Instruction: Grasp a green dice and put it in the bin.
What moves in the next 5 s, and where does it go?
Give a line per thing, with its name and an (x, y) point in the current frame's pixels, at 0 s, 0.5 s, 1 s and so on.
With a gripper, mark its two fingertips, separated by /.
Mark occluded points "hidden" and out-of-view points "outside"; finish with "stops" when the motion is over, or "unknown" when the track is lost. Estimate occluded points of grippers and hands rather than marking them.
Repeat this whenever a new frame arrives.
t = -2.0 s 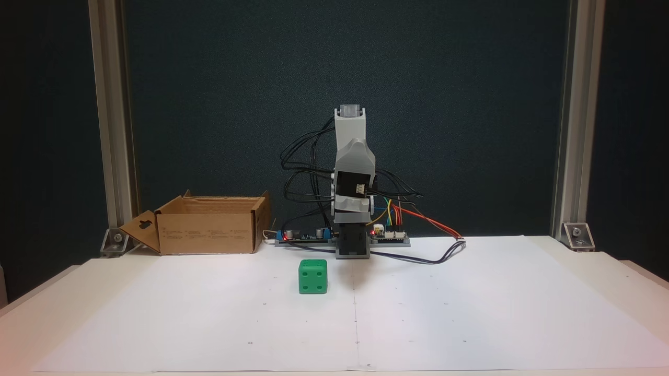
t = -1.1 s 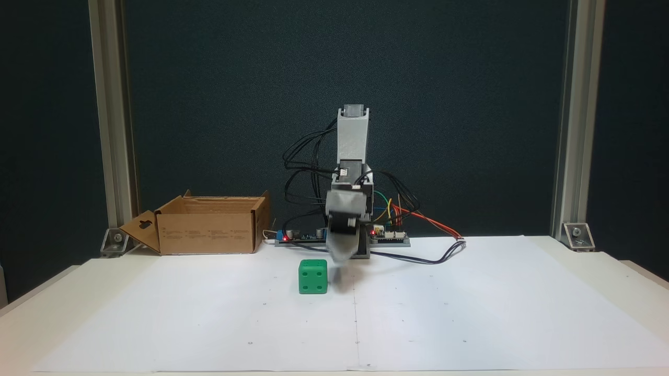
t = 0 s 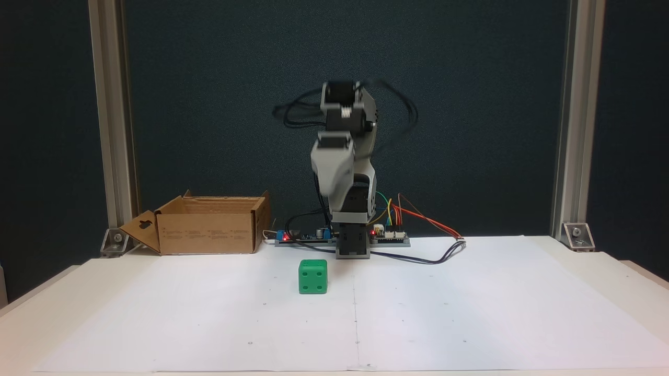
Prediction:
robot gripper: (327, 194)/(336, 211) (322, 182)/(331, 194) (311, 204)/(319, 205) (307, 221)/(316, 216) (308, 227)/(317, 219) (308, 239)/(317, 232) (309, 252)/(317, 243) (308, 263)/(316, 253) (308, 275)/(316, 264) (307, 281)/(316, 269) (307, 285)/(316, 272)

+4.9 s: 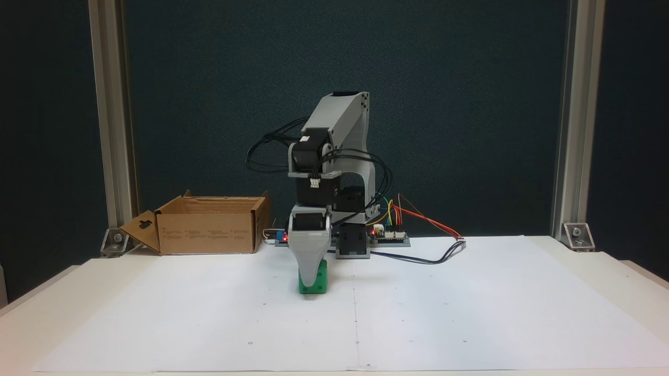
green dice: (313, 277) (313, 277) (313, 277) (313, 277) (306, 193) (248, 193) (217, 193) (199, 216) hidden hidden hidden
robot gripper: (307, 284)/(317, 272) (306, 290)/(316, 276) (304, 296)/(315, 281) (305, 294)/(315, 281) (294, 208)/(308, 203) (232, 203)/(258, 201) (199, 199)/(231, 199) (190, 203)/(233, 207) (176, 161)/(224, 186) (228, 159)/(261, 199) (297, 171)/(311, 223)

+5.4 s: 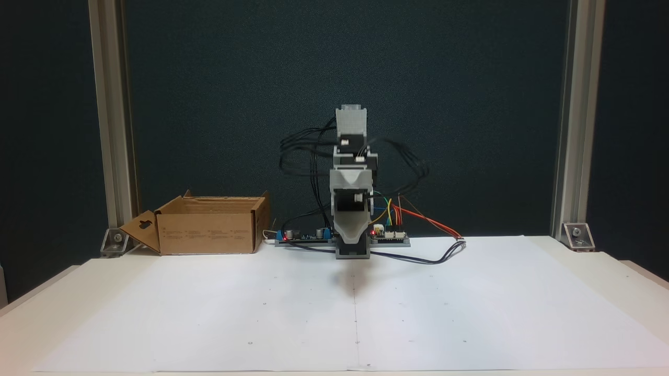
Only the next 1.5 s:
robot gripper: (351, 180)/(351, 242) (351, 177)/(351, 241) (349, 175)/(350, 236) (347, 165)/(350, 223)

